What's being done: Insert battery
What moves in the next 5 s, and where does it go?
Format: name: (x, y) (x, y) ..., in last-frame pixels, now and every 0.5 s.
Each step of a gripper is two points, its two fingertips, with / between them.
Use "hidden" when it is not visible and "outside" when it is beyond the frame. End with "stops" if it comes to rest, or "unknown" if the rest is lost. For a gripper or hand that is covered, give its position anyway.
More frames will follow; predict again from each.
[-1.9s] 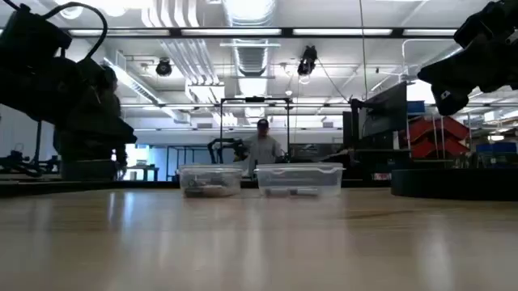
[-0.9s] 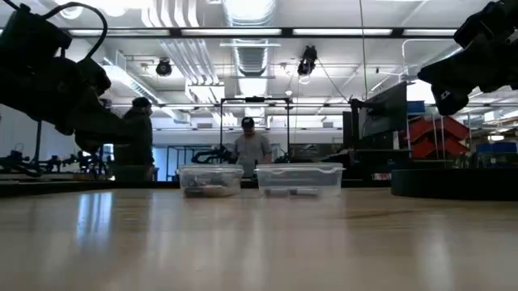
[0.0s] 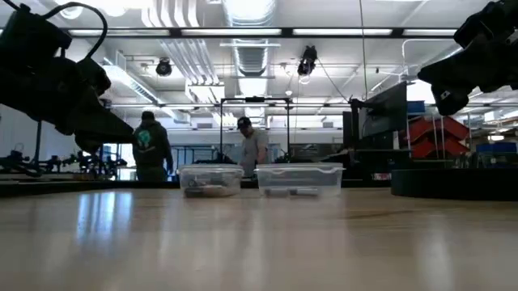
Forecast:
black round turntable: (468, 184) (468, 184) (468, 184) (468, 184) (468, 184) (468, 184) (468, 184) (456, 185) (399, 190) (337, 199) (325, 201)
wide clear plastic container: (299, 180) (299, 180) (299, 180) (299, 180) (299, 180) (299, 180) (299, 180) (299, 180) (288, 180) hidden hidden
left gripper: (135, 140)/(132, 131) (135, 140)/(132, 131) (135, 140)/(132, 131) (136, 139)/(133, 131) (144, 125)/(143, 116) (150, 65)/(144, 50) (158, 66)/(153, 55) (172, 98)/(170, 92) (200, 149)/(202, 142) (147, 201)/(169, 193) (106, 221)/(149, 208)
right gripper: (418, 76)/(422, 70) (418, 76)/(422, 70) (418, 76)/(422, 70) (416, 63)/(420, 58) (406, 66)/(409, 61) (397, 82)/(399, 78) (410, 134)/(414, 132) (410, 169)/(415, 169) (339, 165)/(346, 165) (290, 85)/(285, 75) (418, 82)/(413, 78)

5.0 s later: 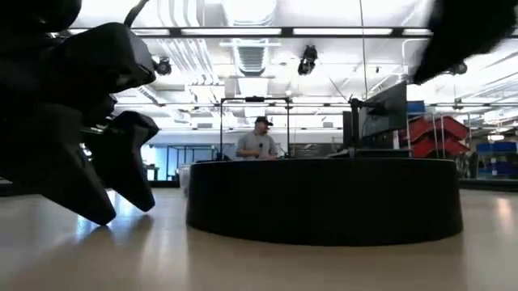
black round turntable: (325, 201) (325, 201) (324, 201) (320, 199) (317, 195) (308, 187) (294, 173) (294, 185) (287, 171) (278, 149) (266, 137)
left gripper: (106, 221)/(149, 208) (134, 220)/(170, 209) (158, 216)/(185, 207) (174, 215)/(196, 206) (180, 214)/(201, 206) (173, 212)/(195, 206) (153, 212)/(179, 209) (144, 213)/(172, 211) (135, 212)/(166, 212) (125, 211)/(159, 213) (104, 202)/(145, 212)
right gripper: (418, 82)/(413, 78) (502, 186)/(479, 179) (476, 223)/(460, 211) (463, 222)/(446, 209) (455, 220)/(434, 200) (433, 210)/(416, 186) (417, 189)/(403, 167) (412, 207)/(402, 159) (387, 195)/(397, 138) (356, 173)/(390, 114) (355, 163)/(379, 106)

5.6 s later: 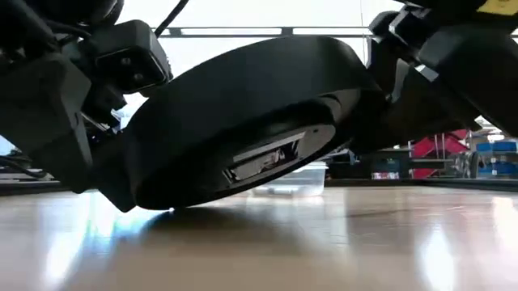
black round turntable: (253, 123) (244, 123) (259, 123) (259, 160) (245, 174) (219, 162) (231, 138) (288, 97) (330, 73) (336, 90) (342, 98)
left gripper: (80, 191)/(127, 209) (62, 160)/(114, 189) (146, 128)/(159, 126) (149, 164)/(166, 166) (147, 160)/(166, 162) (152, 132)/(167, 133) (147, 75)/(154, 71) (142, 46)/(148, 42) (166, 85)/(170, 75) (216, 144)/(218, 121) (246, 188)/(250, 158)
right gripper: (353, 150)/(366, 97) (346, 142)/(358, 94) (342, 140)/(350, 95) (333, 172)/(324, 121) (312, 192)/(287, 133) (283, 181)/(279, 132) (290, 135)/(289, 102) (331, 50)/(327, 41) (362, 1)/(358, 0) (366, 3)/(362, 0) (364, 10)/(361, 0)

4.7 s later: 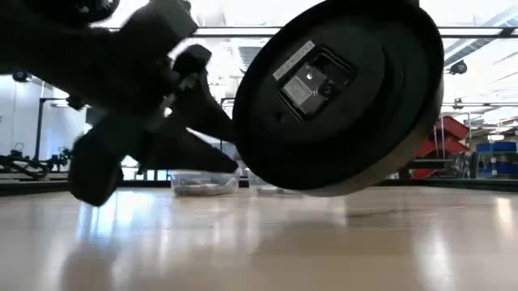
black round turntable: (338, 96) (345, 101) (348, 107) (329, 122) (290, 149) (244, 188) (239, 166) (235, 179) (233, 196) stops
left gripper: (236, 168)/(237, 140) (250, 189)/(255, 166) (257, 193)/(263, 180) (244, 194)/(253, 182) (212, 194)/(223, 182) (175, 187)/(186, 176) (170, 161)/(181, 151) (165, 164)/(181, 154) (150, 137)/(179, 133) (145, 95)/(176, 99) (175, 116)/(194, 116)
right gripper: (368, 4)/(364, 0) (362, 11)/(359, 1) (356, 17)/(354, 6) (350, 41)/(351, 31) (343, 87)/(350, 83) (326, 78)/(329, 106) (306, 105)/(305, 111) (290, 133)/(284, 125) (286, 147)/(280, 143) (282, 144)/(276, 140) (274, 138)/(267, 134)

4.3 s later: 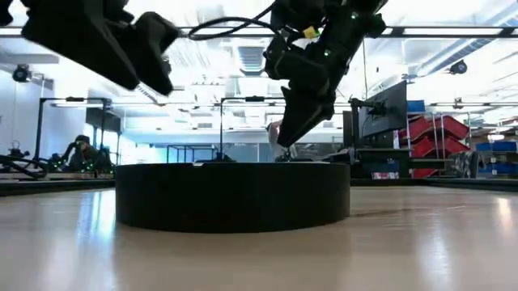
left gripper: (134, 86)/(168, 92) (163, 107)/(187, 109) (193, 128)/(205, 126) (210, 149)/(217, 144) (209, 168)/(219, 166) (207, 185)/(219, 183) (199, 188)/(213, 187) (197, 189)/(209, 188) (197, 177)/(205, 176) (199, 168)/(206, 167) (195, 169)/(203, 168)
right gripper: (286, 146)/(279, 142) (277, 141)/(271, 136) (269, 135)/(262, 130) (271, 131)/(265, 126) (290, 129)/(285, 124) (305, 127)/(301, 123) (306, 125)/(302, 121) stops

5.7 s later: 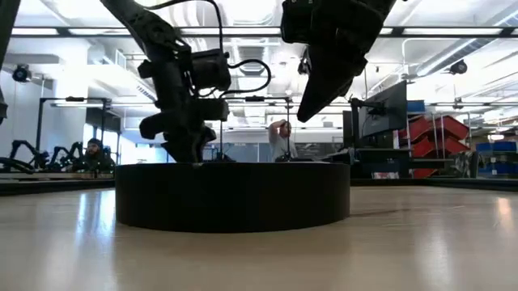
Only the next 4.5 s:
cylindrical battery: hidden hidden hidden (233, 95) (239, 117) (245, 139) (250, 157) (254, 160) (258, 163) (252, 164)
left gripper: (189, 175)/(199, 173) (189, 174)/(197, 172) (226, 125)/(231, 121) (257, 91)/(260, 84) (261, 115)/(266, 109) (266, 139)/(272, 134) (268, 159)/(275, 154) (259, 163)/(267, 159) (251, 167)/(258, 163) (245, 167)/(253, 164)
right gripper: (303, 121)/(299, 118) (303, 121)/(299, 118) (316, 112)/(311, 108) (326, 105)/(321, 101) (328, 107)/(322, 102) (329, 109)/(324, 104) (330, 111)/(324, 106) (328, 110)/(323, 105) (327, 109)/(321, 104) (306, 99)/(300, 94)

